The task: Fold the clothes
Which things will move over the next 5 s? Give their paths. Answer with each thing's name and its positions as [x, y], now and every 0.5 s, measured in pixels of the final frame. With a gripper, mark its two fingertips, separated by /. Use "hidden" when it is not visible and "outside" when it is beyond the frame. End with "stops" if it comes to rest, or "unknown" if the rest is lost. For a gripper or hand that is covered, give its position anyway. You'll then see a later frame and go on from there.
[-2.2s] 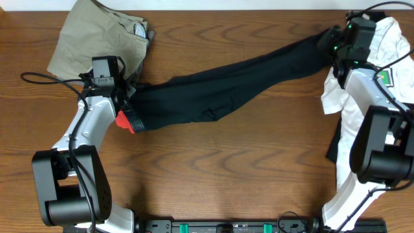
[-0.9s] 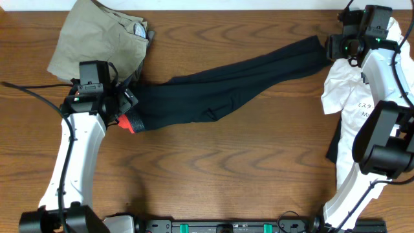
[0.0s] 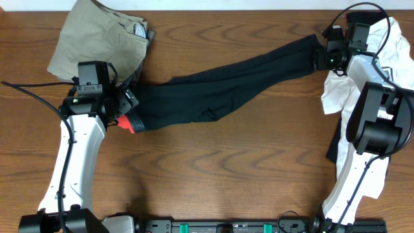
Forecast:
black leggings with red waistband: [220, 90] [220, 90] [240, 91] [242, 92] [232, 95] [228, 96] [223, 97] [222, 97] [222, 97] [223, 97] [230, 96]
robot's left gripper: [100, 116]/[127, 98] [100, 116]/[127, 98] [100, 116]/[128, 98] [100, 116]/[128, 98] [100, 115]/[127, 97] [100, 115]/[127, 97] [100, 115]/[127, 97] [100, 115]/[127, 97] [128, 115]/[154, 103] [146, 115]/[169, 106] [168, 107]/[189, 101]
robot's right gripper: [312, 58]/[327, 56] [318, 59]/[319, 59] [355, 47]/[356, 47] [339, 51]/[339, 51] [273, 63]/[273, 63] [243, 75]/[243, 75] [228, 81]/[230, 79] [225, 91]/[231, 85] [243, 80]/[252, 74] [246, 80]/[257, 73] [246, 80]/[257, 74]

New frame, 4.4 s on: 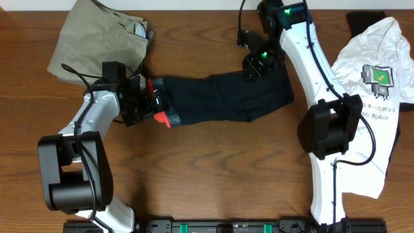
black leggings with red waistband: [223, 97] [229, 96] [234, 95] [217, 101] [206, 104] [207, 107] [206, 108] [206, 108] [206, 108] [206, 108] [215, 106]
robot's left gripper: [145, 115]/[168, 106] [163, 109]/[185, 102] [176, 103]/[179, 102] [160, 107]/[161, 107] [148, 103]/[149, 103] [154, 108]/[155, 108] [163, 117]/[183, 112] [130, 113]/[152, 102] [126, 128]/[146, 114] [136, 128]/[155, 115] [156, 116]/[172, 108]
robot's right gripper: [246, 79]/[257, 73] [246, 80]/[257, 73] [247, 82]/[258, 76] [247, 83]/[258, 77] [248, 81]/[248, 81] [245, 93]/[246, 93] stops

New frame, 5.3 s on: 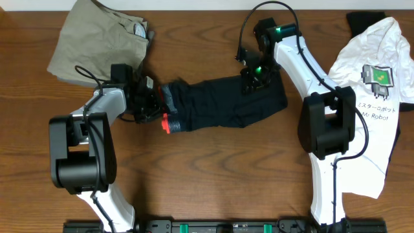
black leggings with red waistband: [224, 103] [214, 107] [204, 111] [193, 113] [190, 110] [212, 110] [217, 112] stops
robot's left gripper: [166, 112]/[168, 111] [164, 113]/[164, 113] [138, 115]/[139, 115] [129, 110]/[130, 110] [139, 92]/[139, 92] [201, 86]/[201, 86] [227, 100]/[229, 100] [208, 92]/[235, 93] [149, 59]/[179, 53] [123, 71]/[153, 60] [123, 73]/[153, 63]
robot's right gripper: [244, 93]/[247, 92] [244, 94]/[247, 93] [245, 93]/[246, 93] [242, 89]/[242, 89] [240, 104]/[240, 104] [238, 106]/[238, 106] [238, 106]/[238, 106] [239, 105]/[239, 105] [234, 86]/[242, 84] [202, 103]/[215, 95] [217, 106]/[229, 99]

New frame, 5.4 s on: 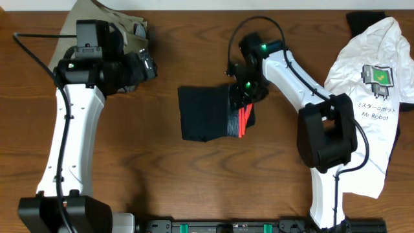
black leggings with red waistband: [217, 112] [217, 112] [217, 112] [217, 112] [218, 110] [218, 105] [217, 100] stops
robot's left gripper: [126, 76]/[156, 66] [151, 74]/[182, 72] [202, 111]/[204, 112] [193, 128]/[194, 128] [190, 129]/[191, 129] [185, 109]/[186, 110] [156, 79]/[167, 81] [193, 74]/[215, 87] [225, 88]/[244, 106] [233, 103]/[250, 122] [241, 108]/[242, 110]
robot's right gripper: [234, 109]/[245, 105] [252, 86]/[264, 84] [263, 81]/[264, 81] [263, 79]/[264, 79] [263, 79]/[264, 78] [262, 79]/[264, 78] [263, 76]/[272, 75] [285, 72]/[300, 73] stops

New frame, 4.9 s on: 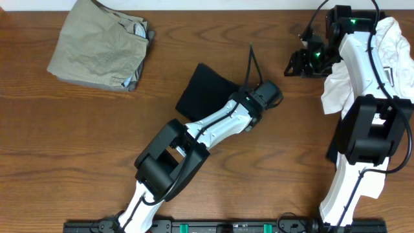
black leggings with red waistband: [217, 99] [203, 95] [155, 58] [98, 9] [61, 10] [50, 17] [74, 27] [98, 38] [103, 40] stops
robot's left gripper: [239, 107]/[243, 112] [223, 98]/[224, 99] [159, 32]/[161, 33] outside outside [37, 2]/[40, 4] [79, 19]/[81, 20] [122, 38]/[124, 39] [118, 32]/[146, 42] [110, 17]/[111, 17] [110, 35]/[111, 35]
robot's right gripper: [286, 74]/[302, 76] [286, 74]/[302, 76] [286, 73]/[302, 75] [286, 73]/[301, 75] [276, 74]/[292, 75] [273, 75]/[289, 75] [271, 76]/[287, 76] stops

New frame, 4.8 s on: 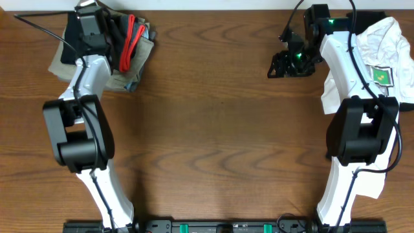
robot's left gripper: [102, 29]/[102, 29] [116, 31]/[116, 31] outside outside stops
robot's right gripper: [269, 75]/[286, 75] [269, 72]/[285, 72] [271, 57]/[286, 55] [299, 19]/[341, 0] [318, 47]/[368, 22] [323, 33]/[377, 15] [303, 102]/[342, 95] [296, 126]/[331, 121] [297, 132]/[331, 129] stops

